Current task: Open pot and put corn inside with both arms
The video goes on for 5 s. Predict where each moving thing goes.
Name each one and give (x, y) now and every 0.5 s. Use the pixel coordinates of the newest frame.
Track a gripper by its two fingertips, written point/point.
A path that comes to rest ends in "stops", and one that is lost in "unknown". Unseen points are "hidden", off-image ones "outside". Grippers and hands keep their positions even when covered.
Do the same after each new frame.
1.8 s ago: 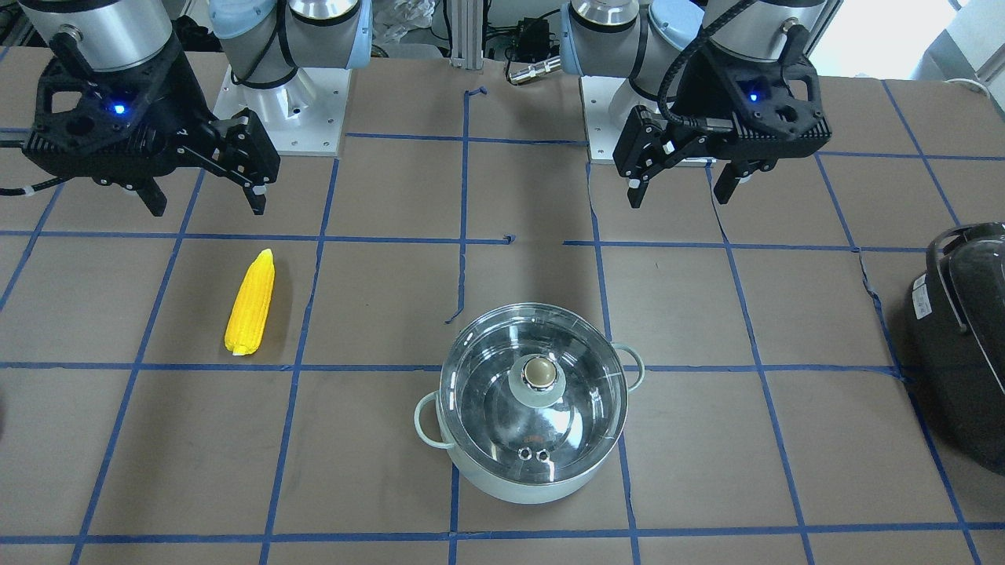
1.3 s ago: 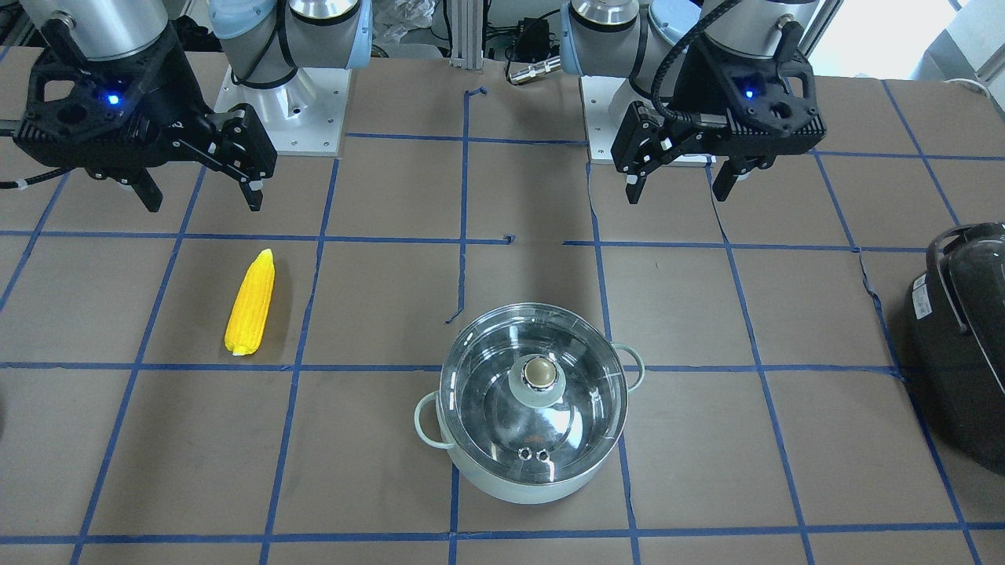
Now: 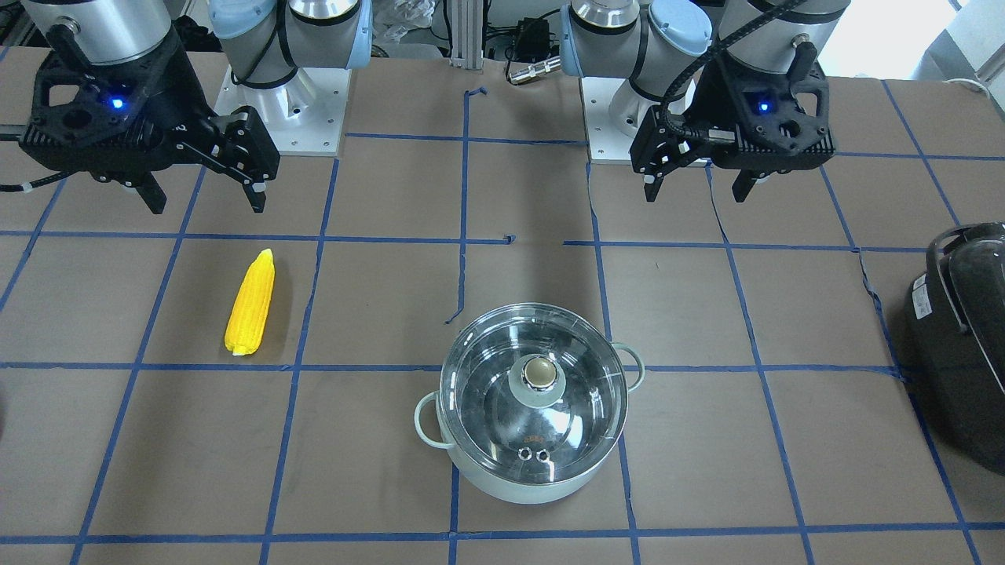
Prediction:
glass pot lid: (534, 389) (534, 389) (534, 389) (534, 389) (534, 389) (534, 389) (577, 383) (621, 377) (689, 370) (758, 365) (763, 367)
robot's left gripper: (731, 200)/(651, 199) (729, 206)/(649, 206) (695, 245)/(611, 244) (608, 332)/(531, 335) (582, 374)/(512, 379) (569, 381)/(511, 385) (556, 376)/(519, 379) (596, 362)/(557, 365) (733, 356)/(695, 359) (800, 363)/(769, 364) (799, 365)/(771, 366)
robot's right gripper: (259, 208)/(168, 209) (260, 211)/(168, 212) (257, 211)/(165, 212) (252, 205)/(158, 206) (260, 210)/(168, 212) (265, 231)/(173, 234) (263, 232)/(171, 234) (262, 231)/(170, 234) (262, 232)/(169, 234) (262, 232)/(170, 235) (259, 239)/(167, 242)

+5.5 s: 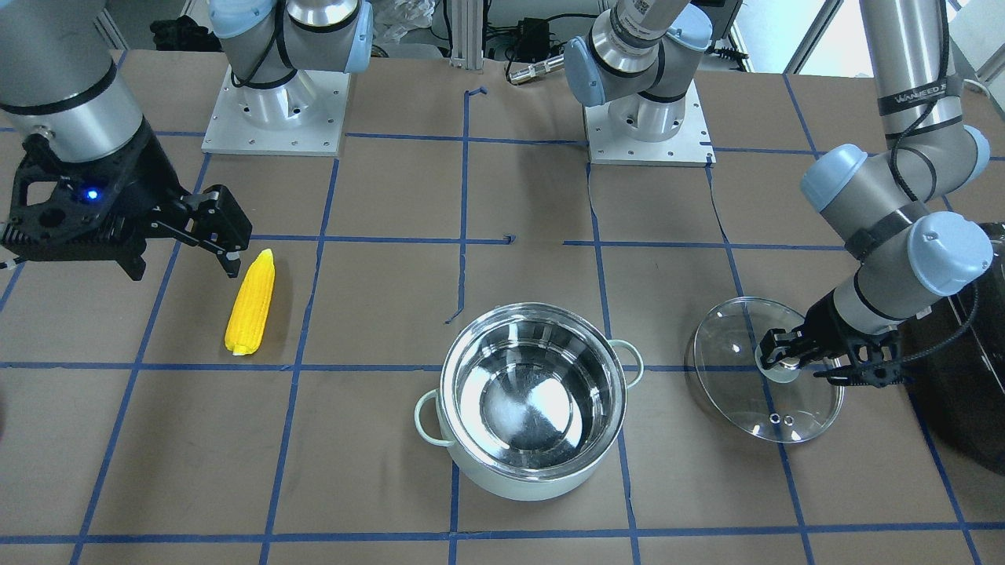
yellow corn cob: (250, 303) (250, 303) (251, 303) (253, 304) (255, 305) (241, 312) (271, 330) (321, 354) (370, 378) (452, 388) (524, 394)
robot's left gripper: (791, 363)/(764, 364) (802, 362)/(760, 364) (817, 346)/(758, 345) (773, 251)/(696, 251) (737, 200)/(655, 198) (744, 219)/(662, 215) stops
robot's right gripper: (235, 271)/(148, 273) (232, 295)/(162, 292) (275, 312)/(217, 308) (289, 316)/(238, 313) (275, 319)/(249, 318) (264, 324)/(245, 323) (247, 347)/(226, 347) (281, 387)/(277, 387) (369, 405)/(365, 405) (477, 408)/(473, 407) (527, 407)/(524, 407)

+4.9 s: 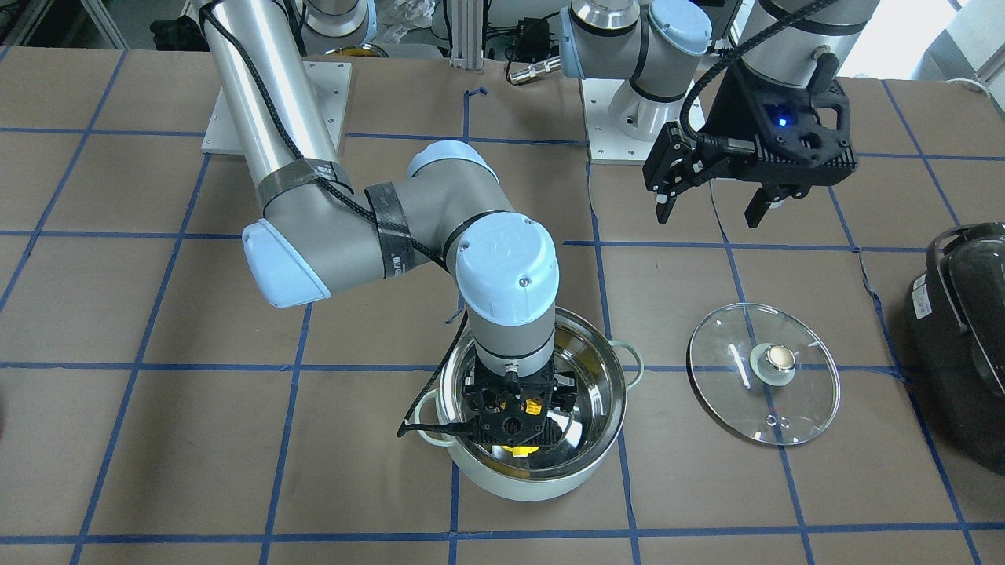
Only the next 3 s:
robot's right gripper: (523, 408)/(519, 407) (548, 400)/(529, 401) (574, 395)/(513, 402) (551, 383)/(478, 392) (366, 330)/(275, 337) (247, 244)/(154, 245) (241, 229)/(149, 227)

